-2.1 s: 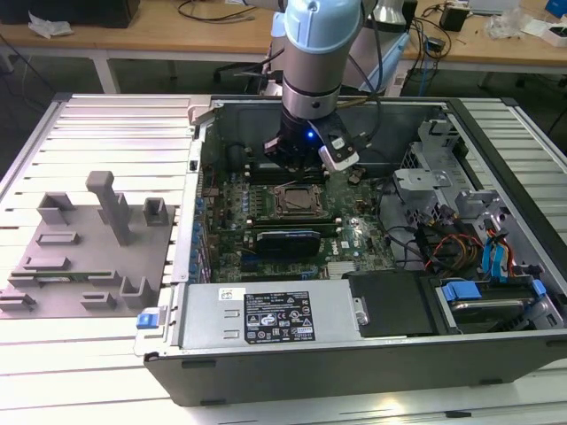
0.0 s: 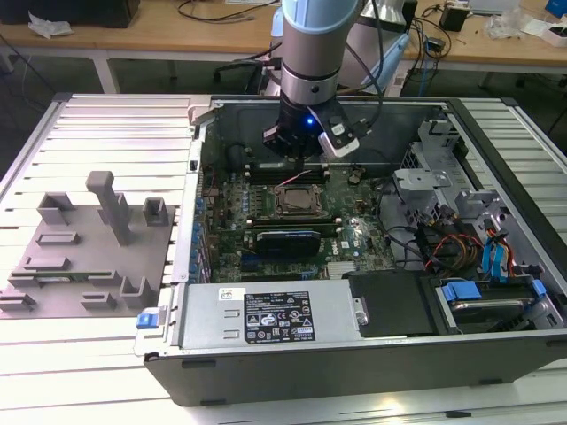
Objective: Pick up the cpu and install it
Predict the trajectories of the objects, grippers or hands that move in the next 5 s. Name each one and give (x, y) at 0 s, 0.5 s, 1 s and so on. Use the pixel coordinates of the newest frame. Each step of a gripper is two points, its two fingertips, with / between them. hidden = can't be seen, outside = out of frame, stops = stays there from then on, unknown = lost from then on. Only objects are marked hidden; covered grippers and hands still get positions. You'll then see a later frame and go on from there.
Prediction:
gripper: (299, 169)/(298, 169) (299, 172)/(299, 172) (300, 176)/(299, 176) stops

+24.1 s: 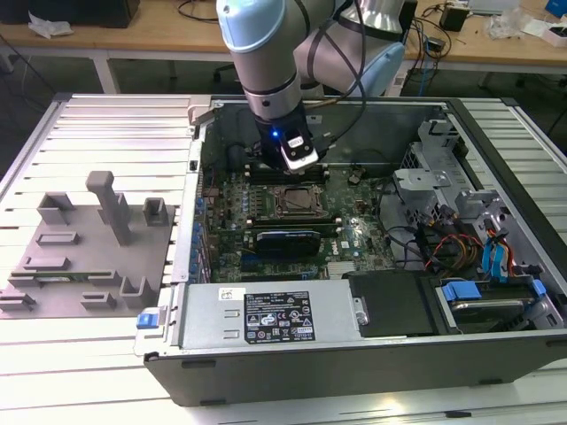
gripper: (298, 182)/(298, 182) (298, 184)/(298, 184) (299, 186)/(298, 186) (299, 183)/(299, 183) (300, 179)/(300, 179) (299, 183)/(299, 183) (298, 189)/(298, 189) (299, 192)/(299, 192) (301, 195)/(301, 195) stops

